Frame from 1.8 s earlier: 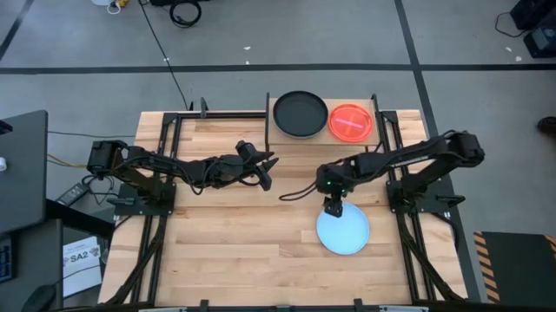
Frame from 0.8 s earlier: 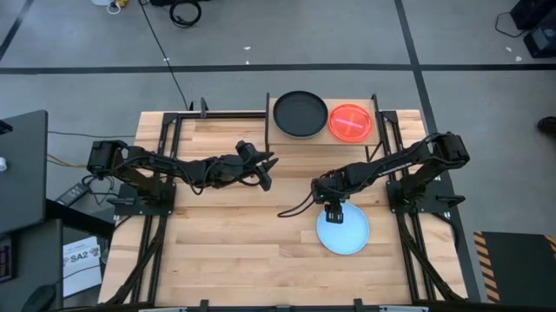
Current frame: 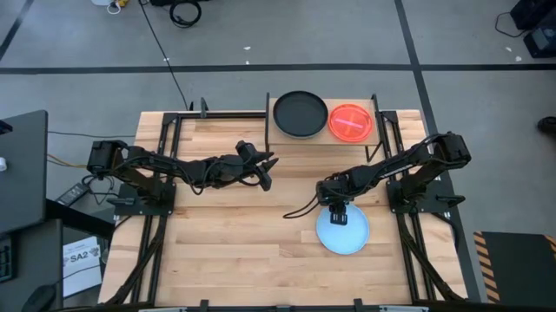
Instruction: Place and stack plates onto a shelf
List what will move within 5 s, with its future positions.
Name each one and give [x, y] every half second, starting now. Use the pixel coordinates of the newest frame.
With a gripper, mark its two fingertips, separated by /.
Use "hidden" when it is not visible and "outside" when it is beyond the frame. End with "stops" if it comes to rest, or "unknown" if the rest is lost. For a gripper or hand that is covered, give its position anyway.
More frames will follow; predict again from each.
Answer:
light blue plate: [342, 229] [334, 231] [321, 233] [308, 232] [291, 224] [278, 210] [281, 178] [283, 146] [289, 127] [297, 115] [303, 106]
robot's left gripper: [274, 153]/[278, 158] [274, 153]/[278, 159] [267, 156]/[269, 162] [230, 153]/[232, 159] [213, 157]/[215, 162] [213, 163]/[215, 168] [217, 166]/[219, 172] [214, 163]/[215, 169] stops
robot's right gripper: [331, 210]/[331, 203] [329, 208]/[329, 205] [323, 210]/[323, 209] [313, 211]/[313, 210] [299, 208]/[300, 208] [284, 188]/[284, 187] [284, 157]/[284, 156] [296, 123]/[296, 122] [306, 105]/[306, 104] [320, 90]/[321, 90] [322, 93]/[323, 92]

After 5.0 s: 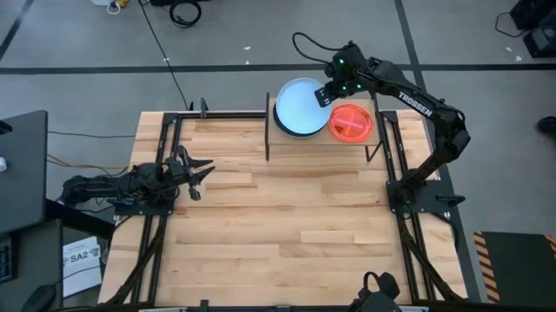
robot's right gripper: [322, 93]/[323, 92] [322, 93]/[324, 92] [320, 95]/[324, 92] [310, 117]/[311, 117] [303, 147]/[303, 147] [321, 147]/[321, 146] [341, 153]/[341, 153] [353, 160]/[353, 160] [368, 157]/[368, 156] [360, 159]/[360, 159] [352, 164]/[352, 164]

